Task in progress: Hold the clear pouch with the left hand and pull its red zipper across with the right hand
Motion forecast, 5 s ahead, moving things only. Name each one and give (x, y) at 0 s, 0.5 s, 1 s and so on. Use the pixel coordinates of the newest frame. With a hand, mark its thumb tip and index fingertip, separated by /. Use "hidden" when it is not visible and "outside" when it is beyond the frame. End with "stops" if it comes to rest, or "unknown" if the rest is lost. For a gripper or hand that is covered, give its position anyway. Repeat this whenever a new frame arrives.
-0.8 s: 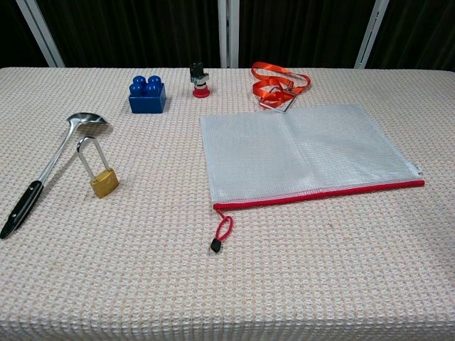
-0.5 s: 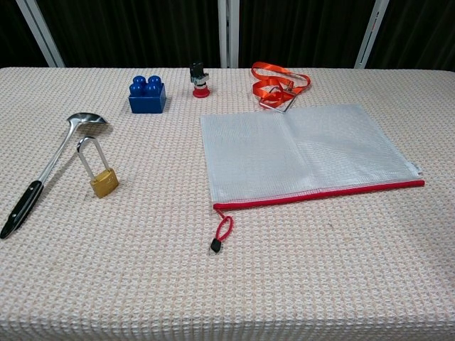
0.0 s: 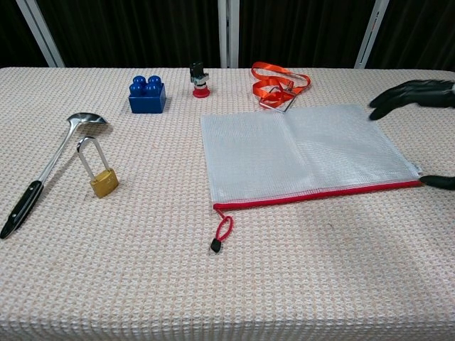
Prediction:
clear mesh pouch with red zipper: (300, 154) (300, 154) (300, 154) (300, 154) (300, 154) (292, 150) (280, 146) (271, 145) (269, 144) (269, 143) (265, 144)
left robot hand: outside outside outside outside outside (0, 153)/(13, 96) (55, 150)/(77, 95) (129, 146)/(154, 102) (157, 140)/(172, 116) (165, 132)/(171, 119) (162, 129)/(161, 117)
right robot hand: (420, 180)/(370, 119) (274, 231)/(237, 205) (235, 239)/(213, 227) (227, 235)/(220, 232) (217, 226)/(212, 223) (195, 179)/(191, 177) (165, 129)/(161, 127) (143, 103)/(138, 99) (140, 92)/(134, 88) (140, 89)/(134, 86) (159, 101)/(153, 98)

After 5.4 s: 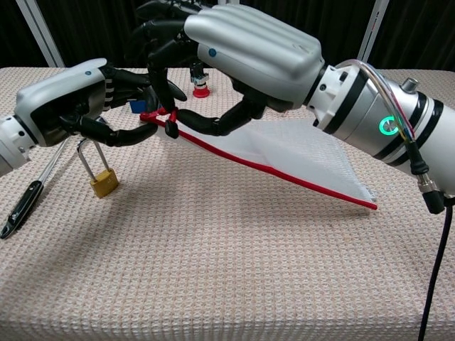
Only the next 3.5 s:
clear mesh pouch with red zipper: (261, 144) (256, 144) (248, 141) (232, 134) (221, 128) (217, 126) (240, 145) (256, 158)
left robot hand: (157, 127)/(152, 114) (154, 119)/(147, 107) (150, 109)/(144, 96) (137, 96)/(130, 83) (117, 97)/(108, 84) (108, 100)/(99, 88) (98, 126)/(108, 93) outside
right robot hand: (177, 114)/(171, 111) (202, 131)/(196, 129) (211, 132)/(205, 130) (249, 138)/(244, 136) (336, 154)/(330, 151) (385, 163)/(379, 160) (398, 189)/(368, 158) outside

